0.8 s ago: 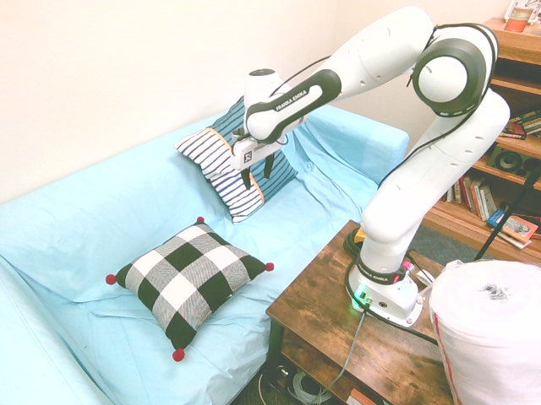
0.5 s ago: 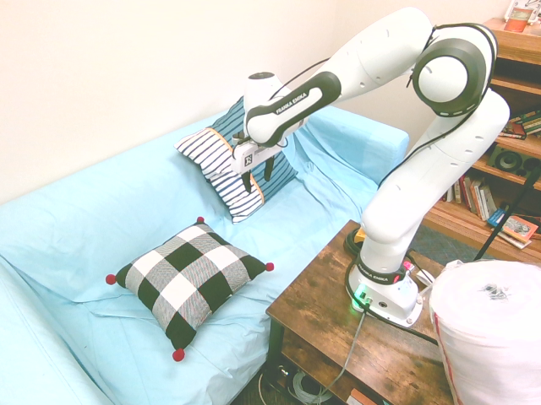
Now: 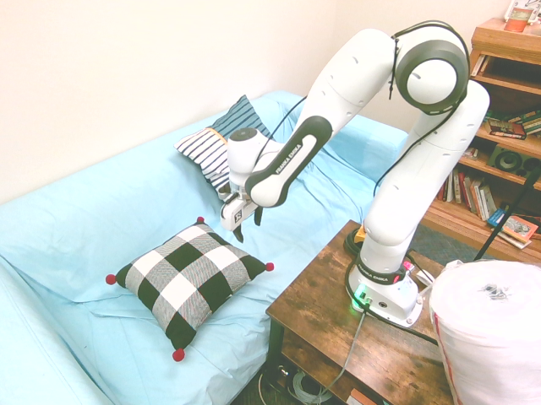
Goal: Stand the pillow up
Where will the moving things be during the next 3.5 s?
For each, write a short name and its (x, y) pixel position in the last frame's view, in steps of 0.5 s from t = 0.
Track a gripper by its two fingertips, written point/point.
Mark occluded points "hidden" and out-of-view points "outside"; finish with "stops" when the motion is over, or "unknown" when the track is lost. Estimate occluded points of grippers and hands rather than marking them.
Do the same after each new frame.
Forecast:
black and white checkered pillow: (188, 279) (188, 279) (188, 278) (188, 278) (171, 262) (155, 248) (147, 239) (139, 230)
robot gripper: (242, 242)/(258, 225) (243, 294)/(258, 274) (236, 311)/(251, 291) (228, 328)/(245, 307) (193, 293)/(212, 273) (164, 260)/(185, 242) (162, 236)/(183, 220) (160, 212)/(181, 198)

